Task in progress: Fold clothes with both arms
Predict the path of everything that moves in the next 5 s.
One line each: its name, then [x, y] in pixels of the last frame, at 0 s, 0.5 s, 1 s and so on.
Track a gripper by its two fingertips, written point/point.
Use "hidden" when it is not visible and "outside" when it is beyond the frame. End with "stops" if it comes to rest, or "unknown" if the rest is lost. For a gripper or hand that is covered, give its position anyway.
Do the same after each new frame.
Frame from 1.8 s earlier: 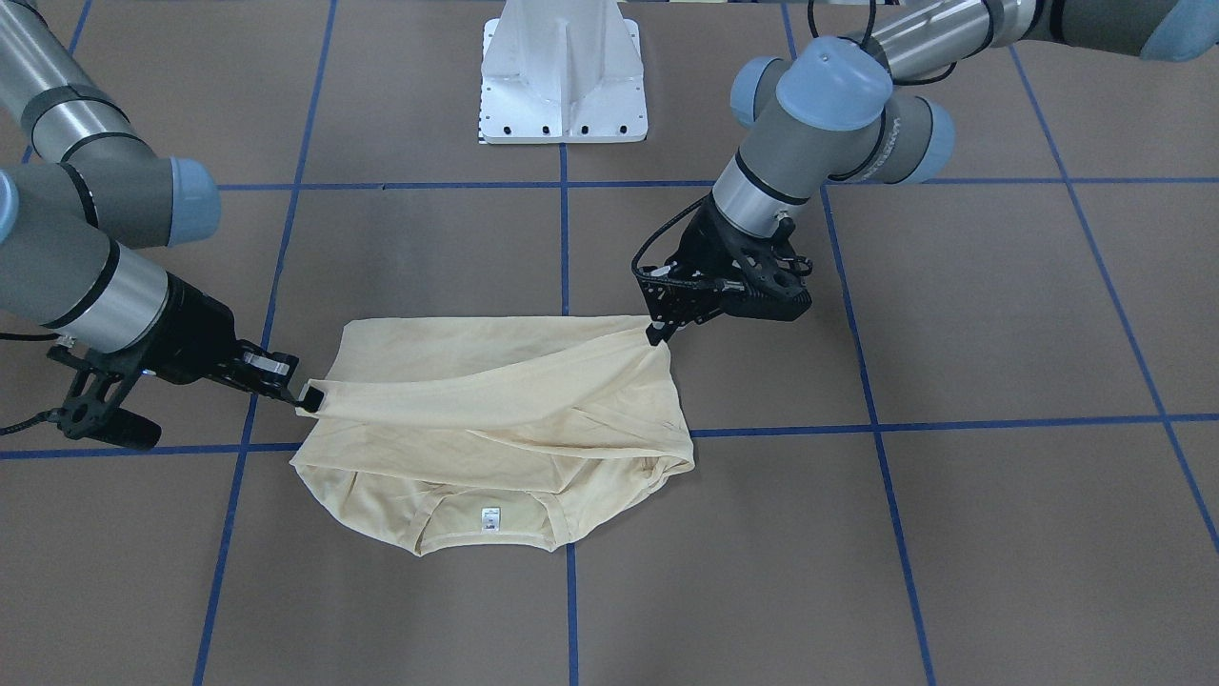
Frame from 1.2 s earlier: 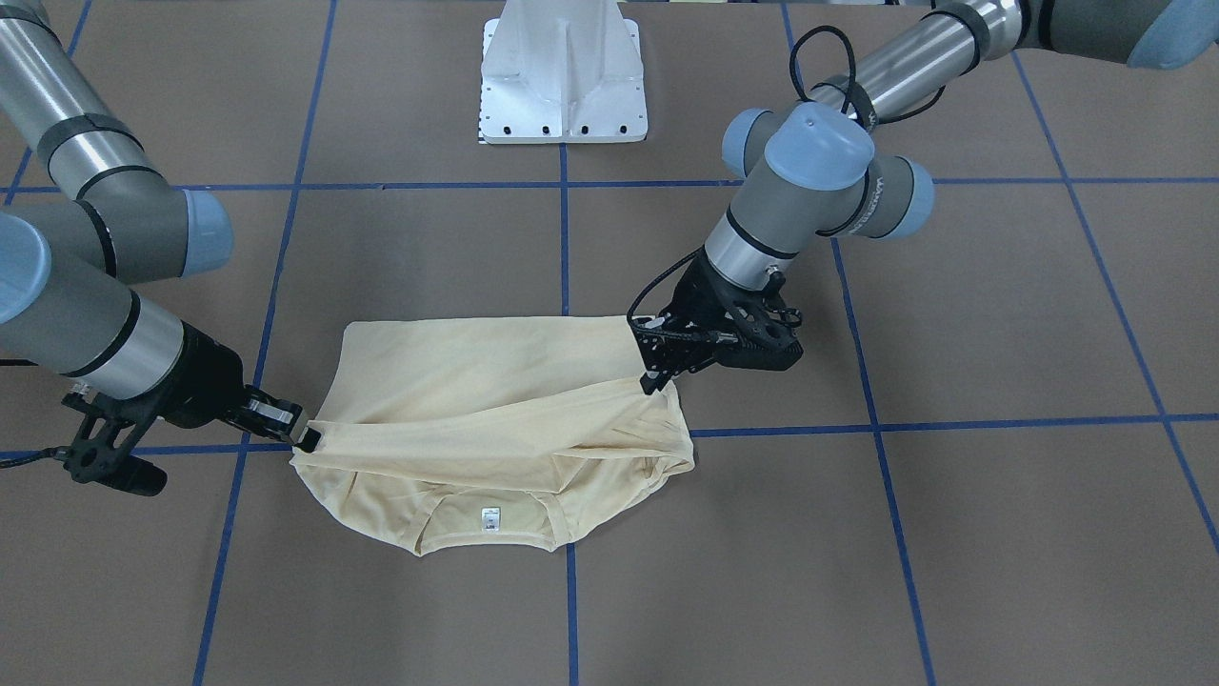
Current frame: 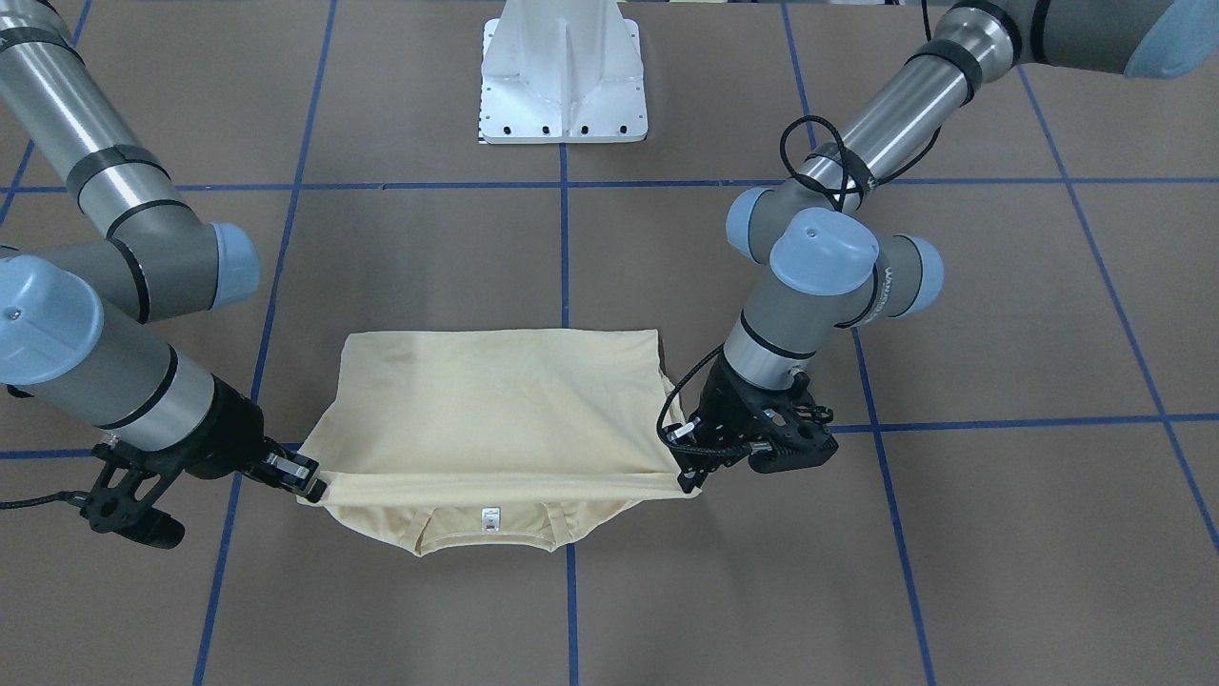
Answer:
robot's left gripper: [686, 487]/[685, 487] [685, 489]/[683, 489] [688, 489]/[686, 489] [686, 488]/[685, 488] [665, 476]/[664, 476] [660, 469]/[657, 469] [682, 465]/[640, 467] [706, 423]/[637, 426] [721, 382]/[650, 384] stops
robot's right gripper: [320, 494]/[319, 494] [329, 503]/[328, 502] [330, 507]/[330, 506] [328, 509]/[327, 509] [345, 508]/[344, 507] [360, 507]/[355, 505] [375, 516]/[327, 503] [376, 486]/[313, 471] [369, 413]/[313, 399] [381, 375]/[328, 360] [391, 364]/[339, 350]

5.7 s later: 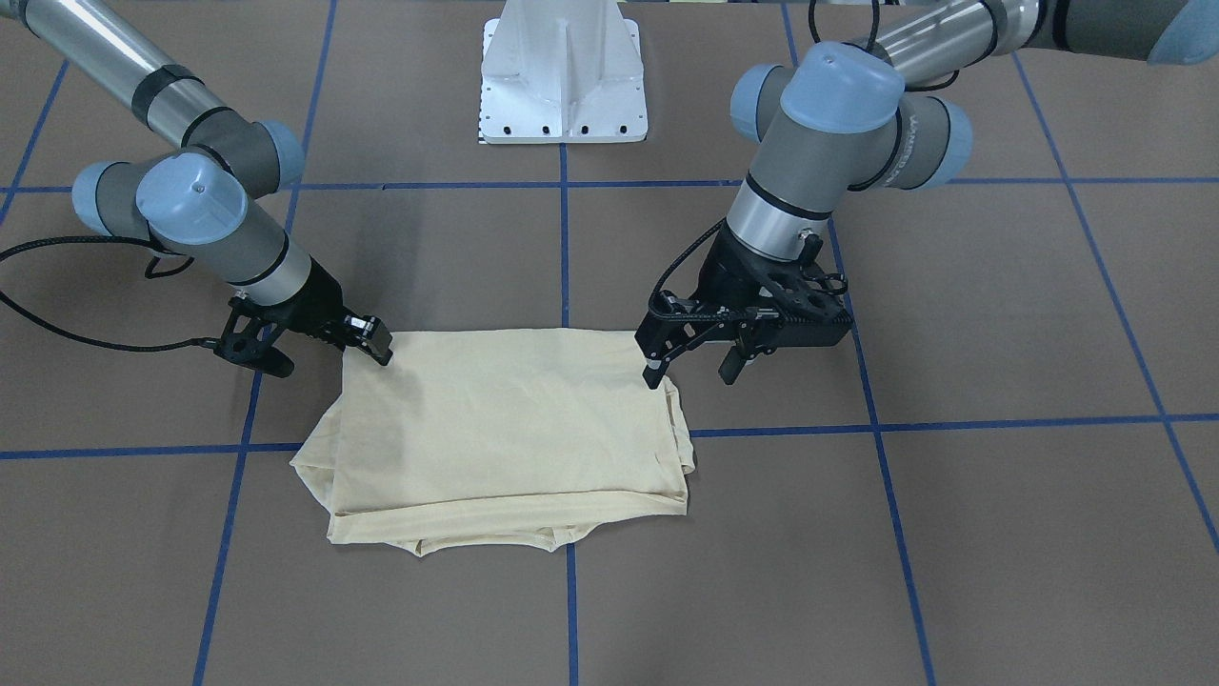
cream T-shirt: [501, 436] [503, 424] [504, 413] [509, 376] [515, 326] [520, 307] [525, 288] [528, 276] stops
robot's left gripper: [722, 381]/[651, 384] [723, 384]/[653, 387] [723, 382]/[653, 385] [722, 381]/[652, 383] [722, 378]/[652, 380] [732, 371]/[663, 372] [736, 371]/[667, 372] [715, 355]/[648, 354] [700, 325]/[641, 316] [701, 320]/[645, 313] [703, 332]/[649, 327]
robot's right gripper: [388, 361]/[355, 352] [377, 354]/[374, 354] [393, 325]/[391, 324] [429, 259]/[428, 259] [485, 176]/[483, 176] [514, 135]/[513, 134] [524, 135]/[499, 129] [518, 171]/[467, 158] [473, 248]/[421, 241] [453, 294]/[400, 288] [454, 304]/[402, 298]

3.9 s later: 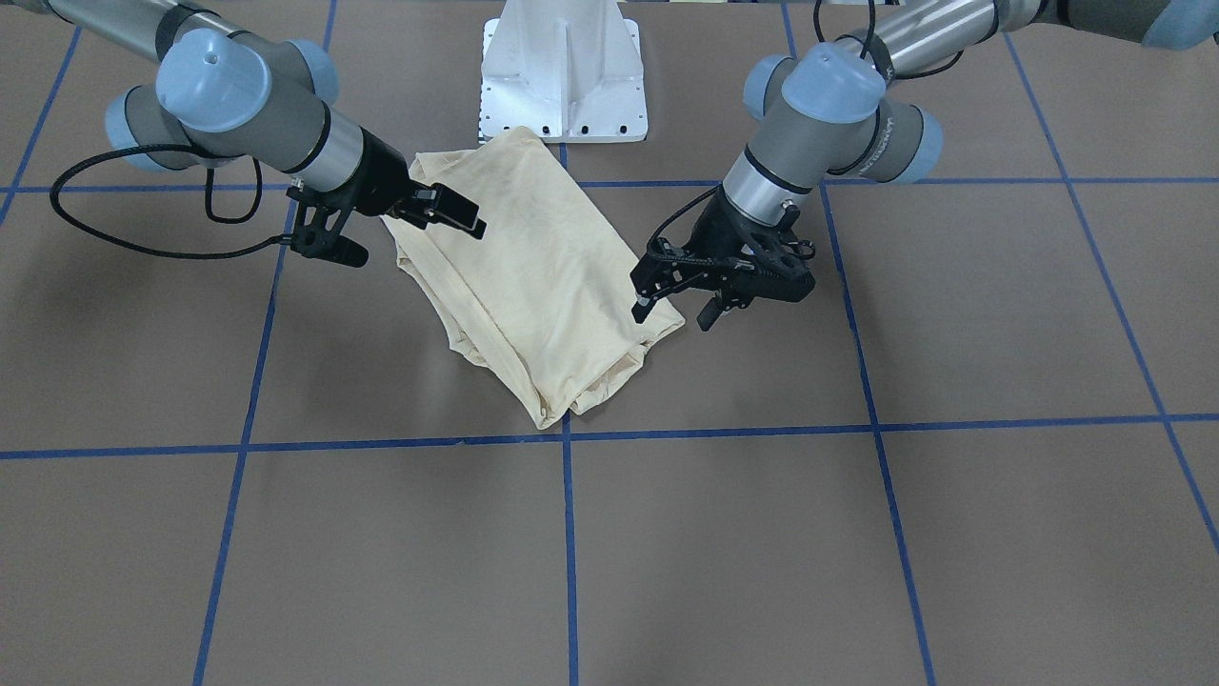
cream T-shirt: [530, 276] [530, 276] [530, 276] [530, 276] [530, 276] [530, 276] [534, 283] [541, 295] [548, 306] [561, 329] [580, 359]
robot's left gripper: [698, 329]/[637, 321] [701, 319]/[645, 311] [704, 330]/[649, 326] [696, 329]/[646, 325] [688, 324]/[643, 321] [681, 325]/[647, 323] [663, 322]/[656, 321] [666, 325]/[664, 325] [673, 372]/[672, 372] [674, 449]/[672, 449] [689, 501]/[687, 501]
robot's right gripper: [482, 235]/[430, 226] [454, 288]/[401, 282] [454, 303]/[402, 297] [452, 307]/[399, 300] [449, 309]/[396, 302] [447, 311]/[394, 303] [444, 312]/[392, 304] [438, 316]/[386, 307] [430, 321]/[378, 312] [420, 331]/[368, 320] [411, 333]/[360, 321]

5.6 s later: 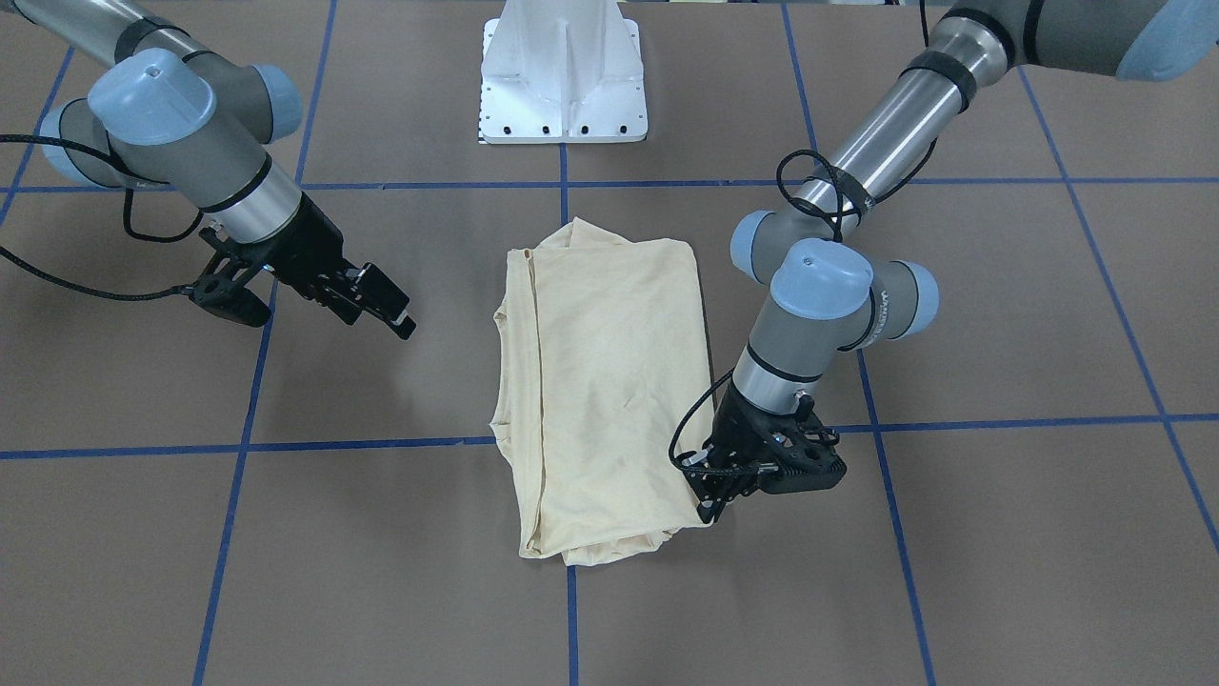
robot's left gripper: [705, 517]/[703, 517] [736, 525]/[710, 528] [761, 460]/[697, 457] [769, 392]/[707, 381] [768, 384]/[707, 375] stops
robot's right gripper: [410, 335]/[359, 322] [414, 333]/[364, 320] [442, 316]/[390, 306] [504, 292]/[451, 284] [539, 278]/[489, 263] [556, 295]/[511, 269] [552, 295]/[508, 267] stops

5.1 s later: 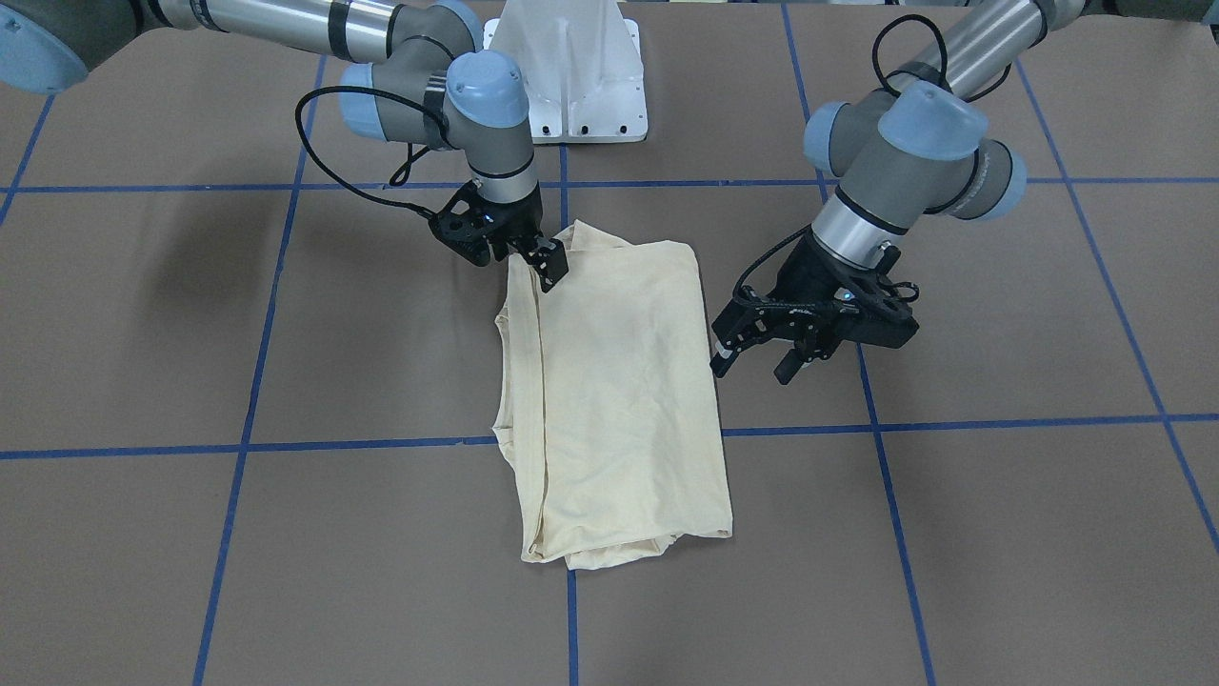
robot's left gripper: [776, 381]/[716, 374] [777, 382]/[717, 375] [778, 383]/[718, 376] [778, 383]/[718, 376] [777, 383]/[717, 376] [775, 381]/[716, 374] [732, 339]/[676, 332] [712, 283]/[663, 280] [694, 262]/[648, 266] stops
robot's right gripper: [548, 290]/[505, 261] [546, 289]/[515, 268] [548, 286]/[527, 272] [550, 289]/[527, 274] [545, 285]/[536, 279] stops

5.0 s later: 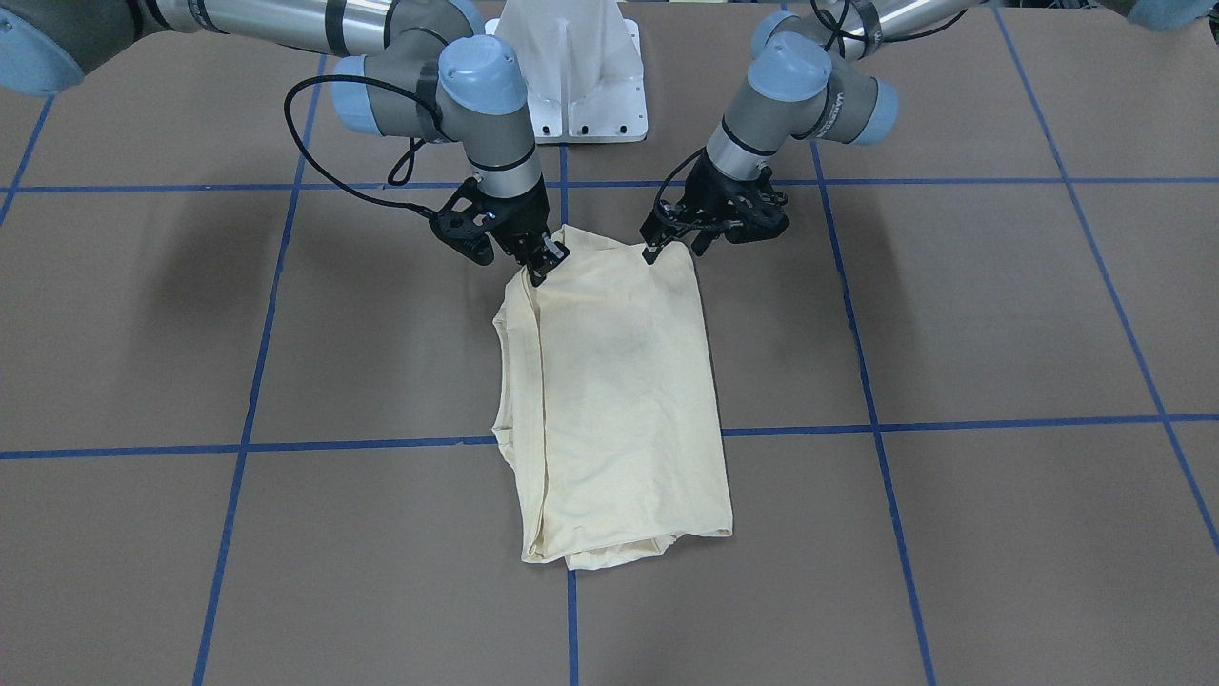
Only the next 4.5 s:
cream T-shirt: [609, 396] [609, 396] [607, 393] [604, 389] [602, 364] [600, 339] [600, 327] [607, 345] [614, 363] [619, 375]
robot's left gripper: [693, 255]/[647, 261] [688, 254]/[647, 260] [666, 257]/[663, 258] [655, 241]/[653, 242] [629, 183]/[627, 183] [626, 154]/[624, 154] [647, 195]/[645, 195] [669, 236]/[667, 236] [677, 301]/[675, 301] [689, 334]/[687, 334]
robot's right gripper: [539, 284]/[536, 282] [539, 284]/[536, 282] [537, 285]/[534, 284] [523, 270]/[520, 268] [526, 225]/[524, 223] [517, 217]/[514, 215] [507, 255]/[503, 254] [532, 300]/[528, 299] [544, 363]/[540, 362] [577, 395]/[573, 394]

